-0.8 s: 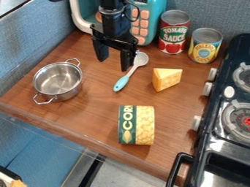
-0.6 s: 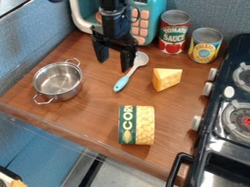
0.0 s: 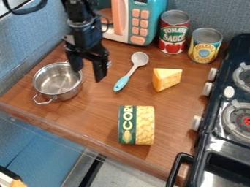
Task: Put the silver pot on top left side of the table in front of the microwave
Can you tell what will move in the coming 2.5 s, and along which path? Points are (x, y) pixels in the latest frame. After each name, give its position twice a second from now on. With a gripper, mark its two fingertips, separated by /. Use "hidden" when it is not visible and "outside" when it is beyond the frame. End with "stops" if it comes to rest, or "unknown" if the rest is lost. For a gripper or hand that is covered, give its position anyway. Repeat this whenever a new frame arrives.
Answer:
silver pot: (58, 82) (58, 82) (60, 82) (64, 81) (75, 71) (88, 60)
robot gripper: (77, 70)/(99, 81) (72, 82)/(94, 93) (75, 87)/(90, 96) (79, 89)/(86, 93) (89, 78)/(93, 81) (99, 65)/(103, 68)

